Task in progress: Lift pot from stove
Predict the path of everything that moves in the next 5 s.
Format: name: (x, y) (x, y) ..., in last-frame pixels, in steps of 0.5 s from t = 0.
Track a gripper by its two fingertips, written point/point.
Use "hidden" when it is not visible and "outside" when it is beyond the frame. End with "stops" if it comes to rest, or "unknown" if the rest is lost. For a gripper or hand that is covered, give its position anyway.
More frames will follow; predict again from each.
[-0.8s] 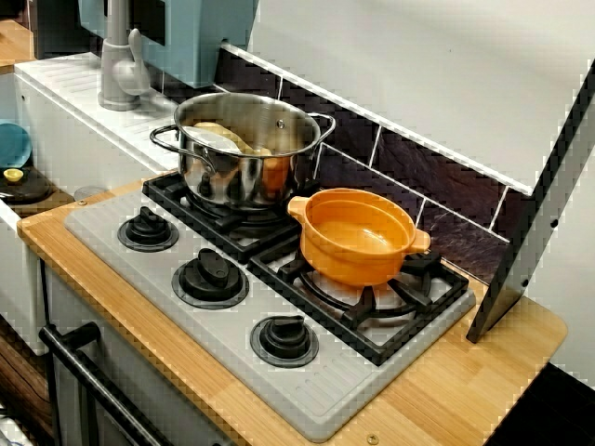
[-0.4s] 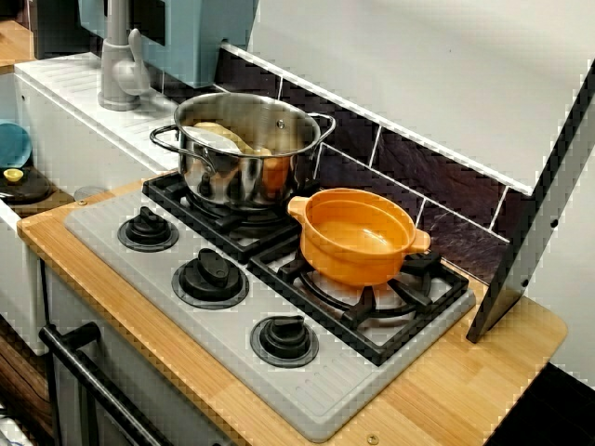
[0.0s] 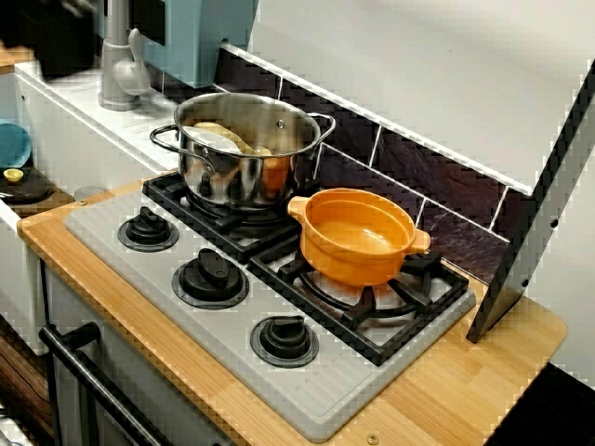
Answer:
orange pot: (358, 237) (358, 237) (358, 237) (358, 237) (358, 237) (358, 237) (358, 237) (357, 238) (350, 242) (331, 243) (310, 222)
black robot gripper: (68, 74)/(61, 41) (178, 125)/(174, 80) (277, 165)/(274, 113) (355, 190)/(347, 138) (385, 219)/(376, 169) (374, 249)/(367, 199) (353, 283)/(347, 231) (347, 301)/(342, 245) (341, 308)/(339, 259) (331, 313)/(330, 272) (316, 286)/(317, 257)

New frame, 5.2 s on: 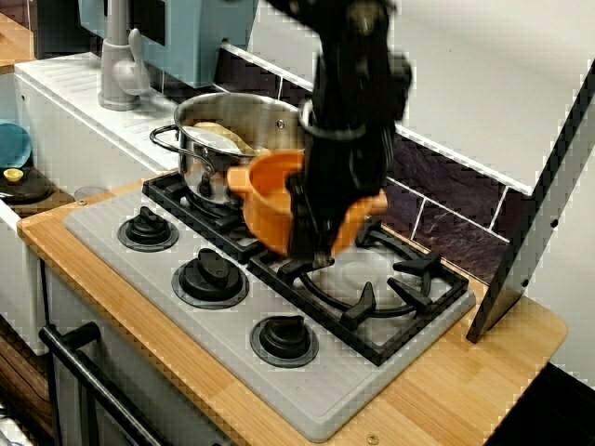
orange pot: (306, 203) (291, 148) (273, 101) (263, 66) (262, 57) (265, 48) (266, 41) (264, 41) (262, 41) stops
black robot gripper: (310, 257)/(311, 236) (296, 200)/(297, 182) (279, 147)/(279, 131) (269, 109)/(269, 94) (269, 99)/(269, 85) (273, 91)/(272, 77) (273, 84)/(272, 70) (270, 84)/(270, 70) (268, 83)/(268, 69) stops

